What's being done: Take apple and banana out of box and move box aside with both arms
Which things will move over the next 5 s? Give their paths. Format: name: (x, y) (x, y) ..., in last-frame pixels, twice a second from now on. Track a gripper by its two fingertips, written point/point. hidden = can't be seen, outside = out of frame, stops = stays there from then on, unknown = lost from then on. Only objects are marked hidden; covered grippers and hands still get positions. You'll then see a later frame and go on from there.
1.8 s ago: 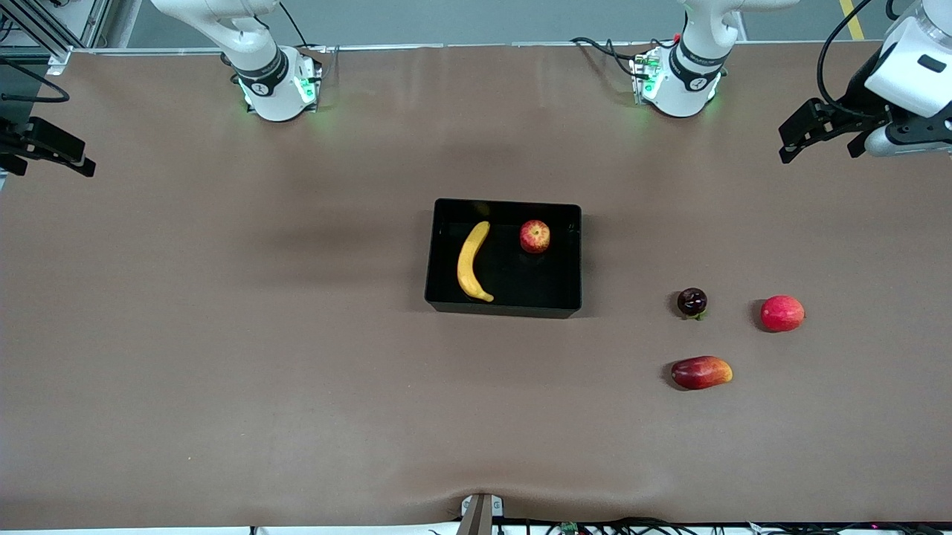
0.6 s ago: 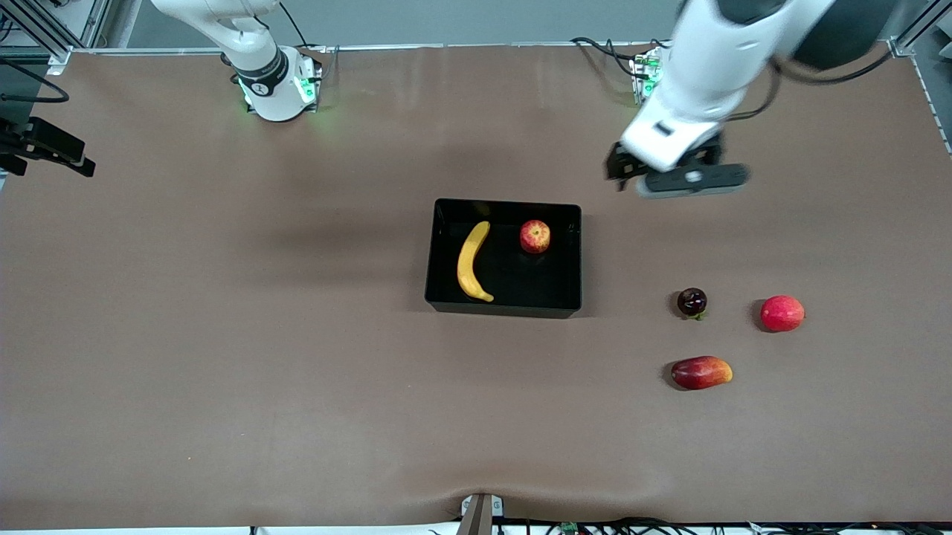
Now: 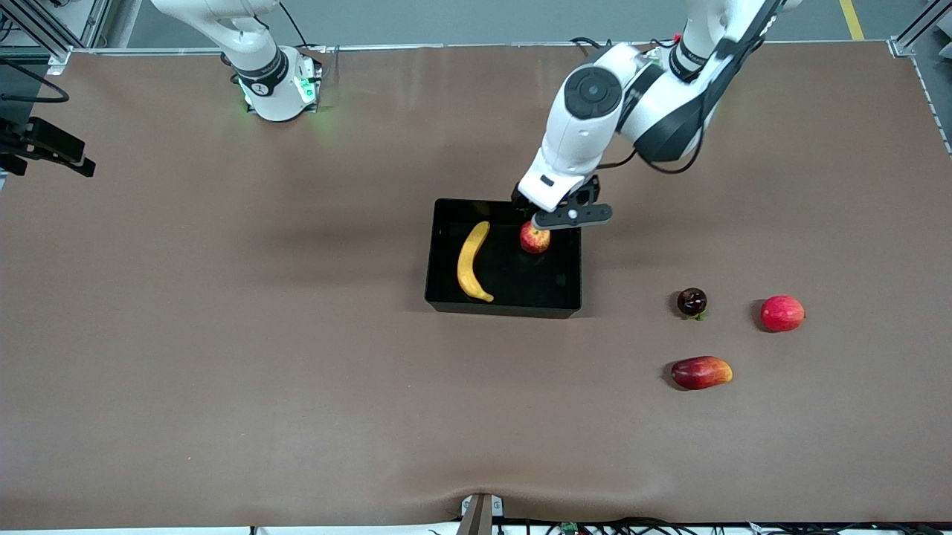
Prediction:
red-yellow apple: (534, 236) (534, 236) (537, 238) (555, 248) (574, 258) hidden (748, 334) (752, 344) (758, 360) (762, 370) (764, 370)
robot's left gripper: (526, 213)/(571, 208) (514, 230)/(553, 226) (513, 237)/(550, 233) (519, 244)/(548, 241) (549, 250)/(586, 247) (661, 274)/(701, 275) (725, 313)/(763, 315) (741, 350)/(776, 355) (751, 363)/(784, 368) (746, 366)/(789, 373) (712, 353)/(758, 359)

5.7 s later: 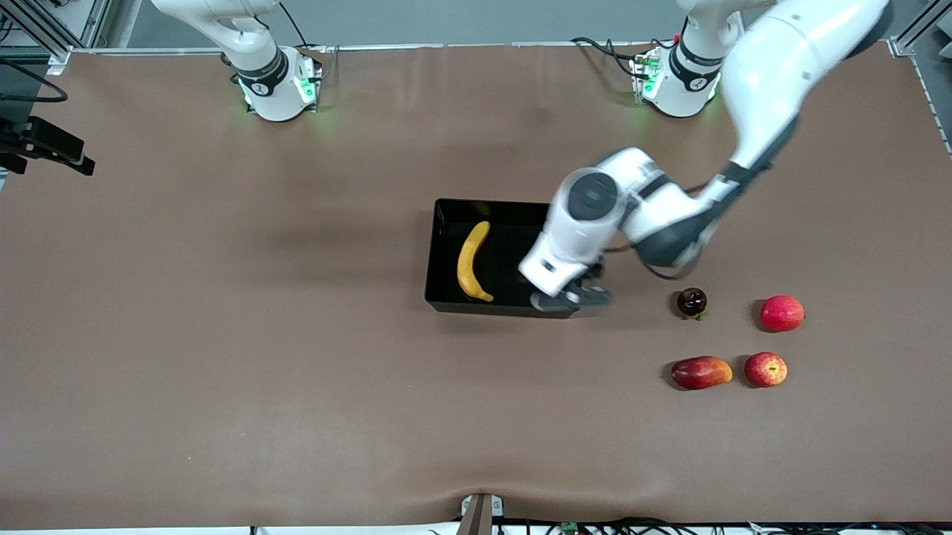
yellow banana: (473, 262) (473, 262) (473, 262) (474, 262) (478, 264) (481, 272) (513, 280) (576, 283) (639, 287) (689, 290) (732, 292)
robot's left gripper: (532, 282)/(576, 280) (488, 257)/(528, 260) (459, 254)/(497, 260) (459, 257)/(496, 261) (459, 260)/(488, 262) (461, 271)/(476, 272) (468, 276)/(485, 276) (525, 267)/(543, 267) (604, 271)/(621, 275) (675, 266)/(692, 273) (725, 267)/(741, 276)
robot's right gripper: (32, 165)/(94, 167) (32, 165)/(94, 167) (32, 165)/(93, 167) (32, 165)/(93, 167) (45, 178)/(105, 179) (51, 183)/(110, 184) (96, 198)/(154, 195) (184, 210)/(236, 205) (318, 210)/(367, 209) (386, 234)/(431, 232) (406, 253)/(447, 250)

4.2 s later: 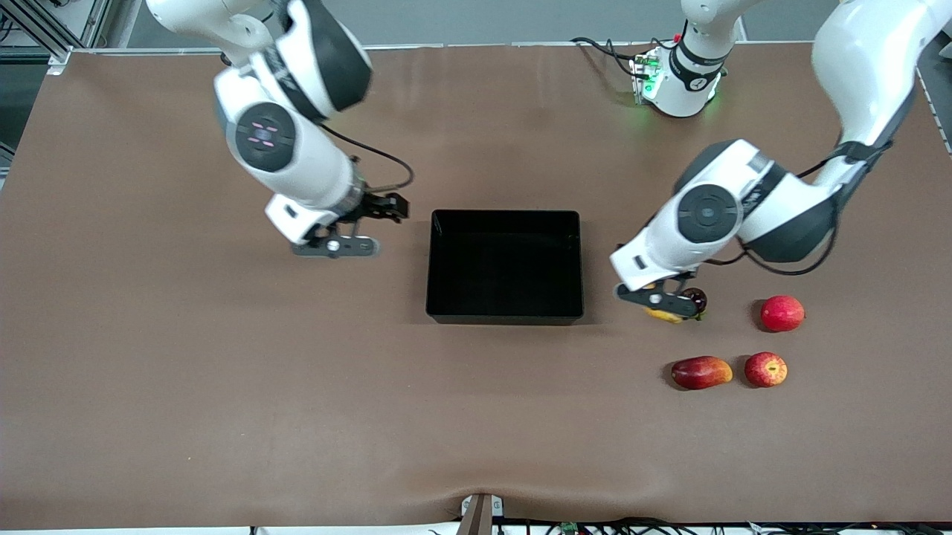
yellow banana: (660, 288) (703, 291) (739, 293) (738, 295) stops
black box: (504, 267) (504, 267) (504, 267) (500, 268) (483, 273) (427, 285) (368, 288) (308, 291) (254, 285) (235, 283) (224, 281)
robot's left gripper: (634, 269)/(652, 273) (692, 265)/(708, 274) (731, 271)/(746, 280) (728, 273)/(742, 283) (731, 279)/(745, 289) (730, 282)/(744, 291) (720, 287)/(733, 295) (719, 286)/(749, 304) (726, 298)/(769, 319) (748, 289)/(800, 311) (799, 280)/(862, 299)
robot's right gripper: (349, 216)/(397, 216) (397, 240)/(441, 237) (407, 259)/(443, 256) (422, 264)/(427, 264) (407, 267)/(409, 267) (346, 275)/(349, 275) (280, 282)/(283, 283) (229, 284)/(231, 284) (172, 280)/(175, 280) (157, 277)/(159, 277) (150, 278)/(153, 278)

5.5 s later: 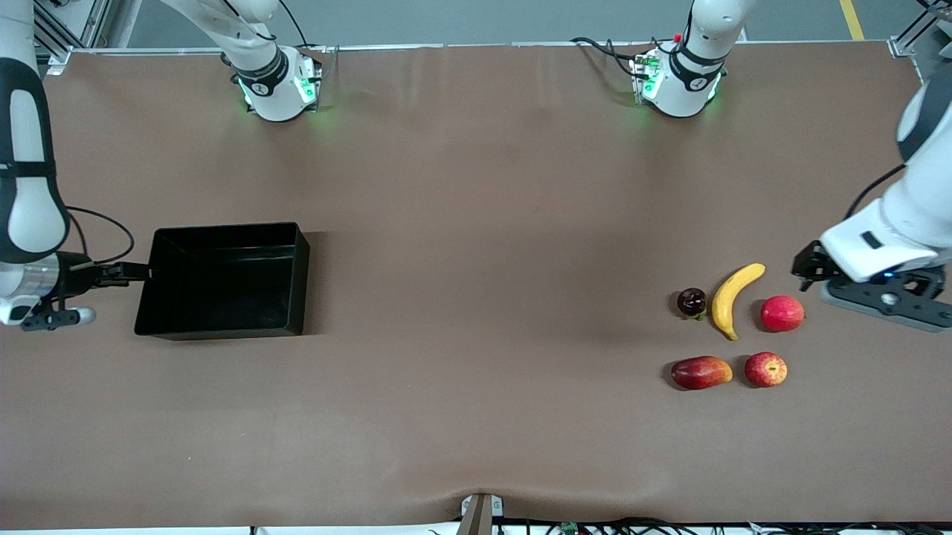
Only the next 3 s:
robot's left gripper: (808, 288)/(877, 307) (780, 292)/(846, 309) (766, 273)/(832, 282) (786, 248)/(853, 252) (790, 209)/(855, 212) (788, 180)/(852, 183) (783, 171)/(847, 171)
robot's right gripper: (131, 277)/(159, 273) (92, 297)/(137, 278) (39, 282)/(97, 256) (30, 214)/(92, 199) (42, 176)/(104, 163) (48, 178)/(111, 164) (39, 171)/(103, 158)

